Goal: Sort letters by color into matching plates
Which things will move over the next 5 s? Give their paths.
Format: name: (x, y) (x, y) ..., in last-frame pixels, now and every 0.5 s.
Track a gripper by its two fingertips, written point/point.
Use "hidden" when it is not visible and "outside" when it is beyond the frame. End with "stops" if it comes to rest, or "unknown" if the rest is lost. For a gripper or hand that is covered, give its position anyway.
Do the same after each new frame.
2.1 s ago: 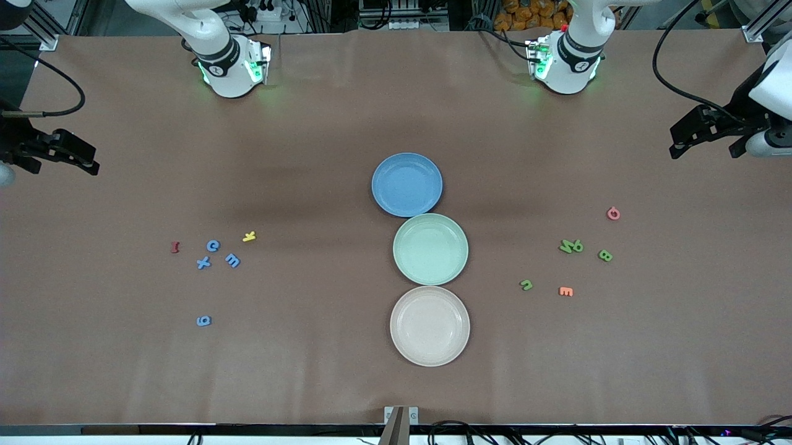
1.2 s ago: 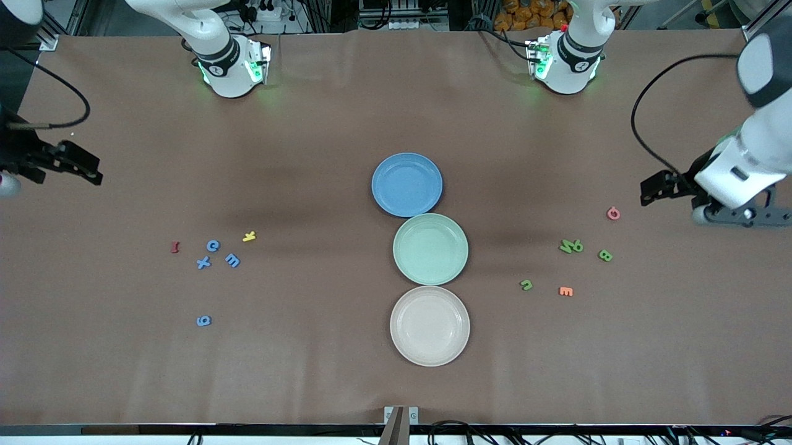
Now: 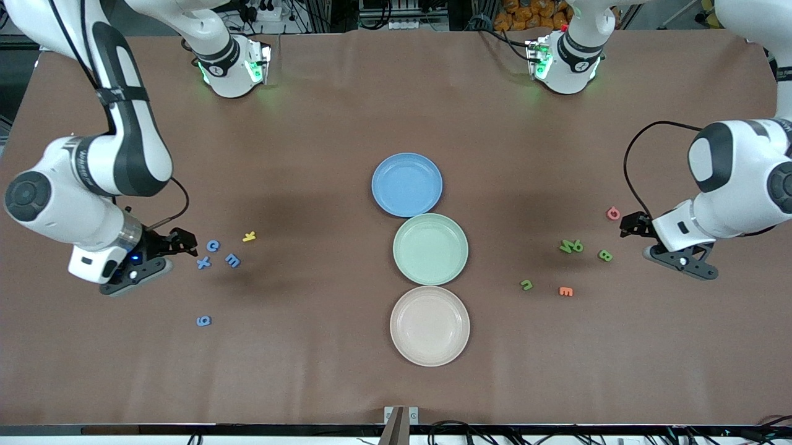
robot's left gripper: (623, 235)/(661, 249) (619, 239)/(651, 257) (609, 246)/(640, 265) (601, 247)/(631, 265) (596, 246)/(625, 263) (594, 248)/(620, 264) (597, 251)/(617, 263) (600, 253)/(615, 262) (602, 257)/(613, 263) (594, 274)/(606, 281) (523, 264)/(535, 268)
robot's right gripper: (158, 270)/(194, 253) (186, 276)/(215, 251) (206, 278)/(231, 253) (208, 279)/(232, 254) (210, 281)/(233, 256) (213, 282)/(236, 257) (219, 277)/(237, 257) (226, 272)/(234, 262) (227, 271)/(233, 264) (225, 268)/(232, 261) (251, 252)/(260, 248)

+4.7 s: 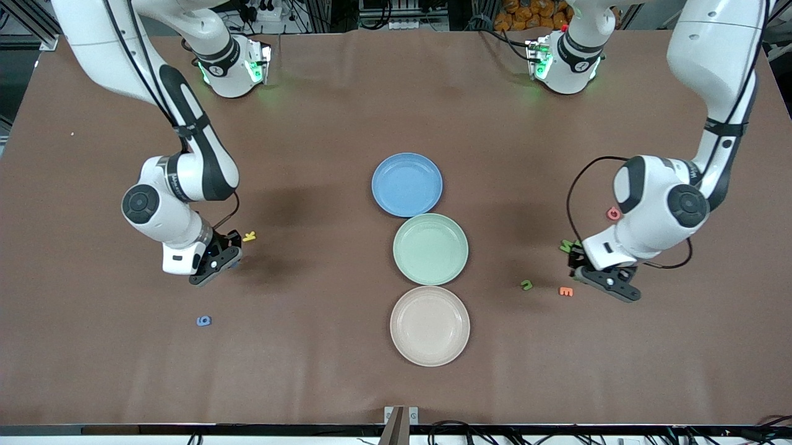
robot's left gripper: (575, 275)/(587, 281) (498, 256)/(511, 259) (454, 244)/(467, 245) (435, 251)/(448, 251) (451, 264)/(485, 263) (509, 281)/(542, 273) (514, 283)/(545, 270) (516, 286)/(545, 273) (514, 293)/(542, 280) (513, 291)/(538, 280) (520, 290)/(531, 285)
robot's right gripper: (228, 265)/(236, 259) (265, 246)/(275, 242) (327, 218)/(336, 214) (372, 183)/(380, 179) (396, 176)/(405, 172) (384, 184)/(414, 171) (322, 221)/(355, 211) (235, 259)/(269, 248) (180, 272)/(214, 259) (162, 272)/(195, 260) (172, 271)/(203, 259)

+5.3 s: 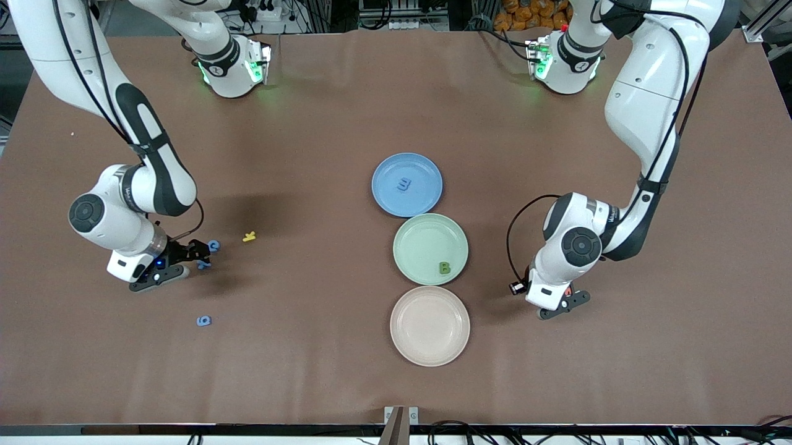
robot's left gripper: (520, 290)/(529, 286) (495, 288)/(504, 285) (450, 269)/(459, 266) (431, 257)/(441, 254) (431, 266)/(457, 257) (492, 270)/(528, 267) (532, 245)/(568, 256) (545, 238)/(572, 264) (560, 246)/(570, 279) (562, 242)/(562, 274) (559, 239)/(553, 270)
robot's right gripper: (176, 272)/(207, 261) (182, 274)/(211, 263) (192, 270)/(210, 263) (196, 270)/(209, 265) (197, 270)/(208, 266) (197, 270)/(208, 266) (197, 270)/(208, 265) (198, 271)/(210, 266) (235, 264)/(247, 259) (297, 243)/(309, 239) (347, 207)/(359, 203)

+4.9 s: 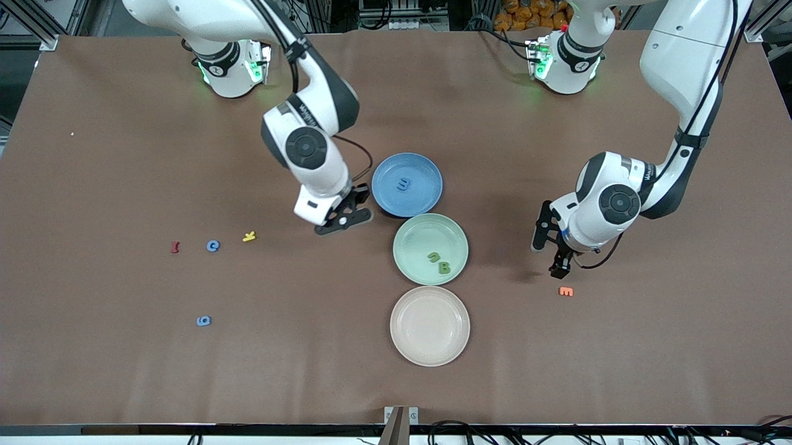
green letter N: hidden hidden (566, 246) (566, 246) (566, 246) (566, 246) (566, 246) (566, 246) (563, 249) (560, 256) (549, 258)
robot's left gripper: (559, 239)/(553, 270) (556, 234)/(550, 263) (565, 234)/(558, 263) (567, 233)/(560, 262) (565, 233)/(559, 261) (566, 235)/(559, 260) (570, 237)/(564, 262) (569, 239)/(563, 261) (566, 248)/(563, 258) (564, 256)/(561, 266) (539, 255)/(540, 267)
robot's right gripper: (341, 212)/(353, 208) (379, 193)/(390, 189) (389, 187)/(402, 183) (375, 198)/(406, 188) (327, 222)/(362, 217) (248, 254)/(283, 253) (192, 262)/(226, 266) (182, 247)/(213, 255) (186, 240)/(216, 248) (191, 238)/(220, 246) (195, 241)/(223, 249)

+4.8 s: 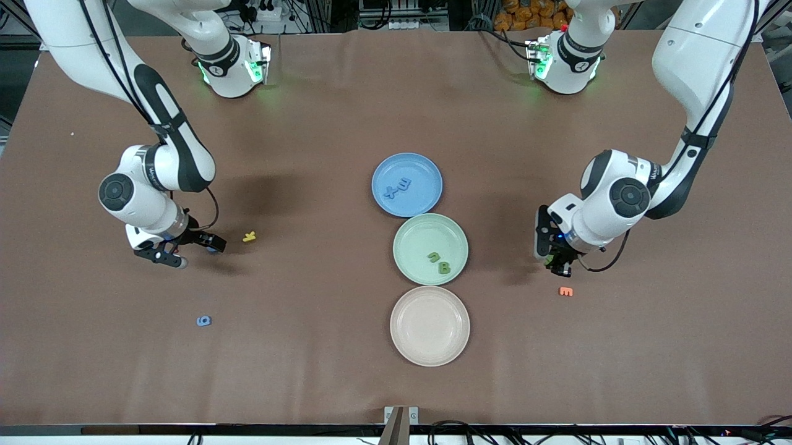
blue letter G: (213, 246) (213, 246) (213, 246) hidden hidden hidden hidden hidden hidden hidden (407, 195)
green letter N: (549, 258) hidden hidden hidden hidden (434, 242) stops
robot's left gripper: (549, 256)/(549, 267) (506, 248)/(511, 260) (449, 225)/(457, 234) (431, 229)/(443, 239) (431, 236)/(461, 253) (495, 255)/(531, 268) (541, 247)/(579, 259) (584, 242)/(622, 253) (595, 238)/(633, 249) (607, 235)/(644, 245) (605, 230)/(641, 241)
robot's right gripper: (194, 240)/(222, 248) (200, 242)/(222, 248) (205, 245)/(220, 249) (207, 246)/(218, 249) (214, 247)/(225, 249) (249, 247)/(260, 249) (315, 228)/(326, 228) (371, 200)/(383, 200) (391, 186)/(404, 186) (375, 190)/(406, 187) (324, 234)/(357, 228)

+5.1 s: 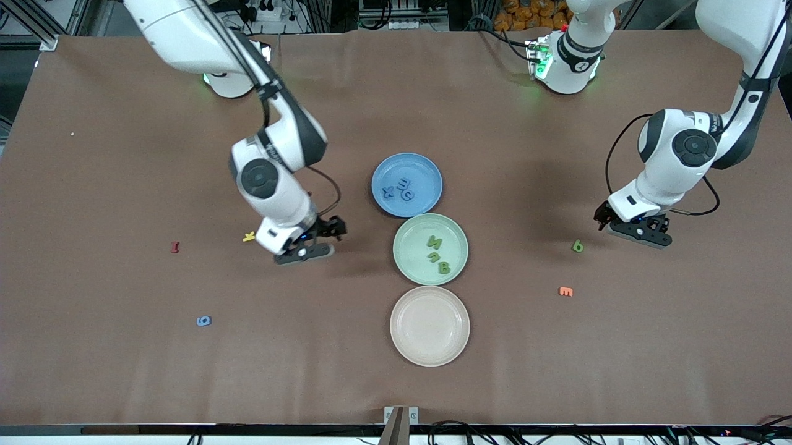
robot's left gripper: (602, 229)/(638, 240) (587, 231)/(620, 243) (577, 235)/(609, 246) (572, 237)/(603, 248) (567, 238)/(596, 249) (566, 239)/(592, 250) (570, 241)/(592, 249) (571, 242)/(589, 249) (575, 245)/(584, 249) (573, 248)/(582, 251) (556, 252)/(566, 255)
robot's right gripper: (305, 244)/(338, 237) (223, 277)/(257, 267) (175, 296)/(210, 286) (173, 312)/(206, 304) (180, 323)/(213, 314) (182, 323)/(215, 314) (189, 325)/(219, 317) (195, 326)/(214, 320) stops

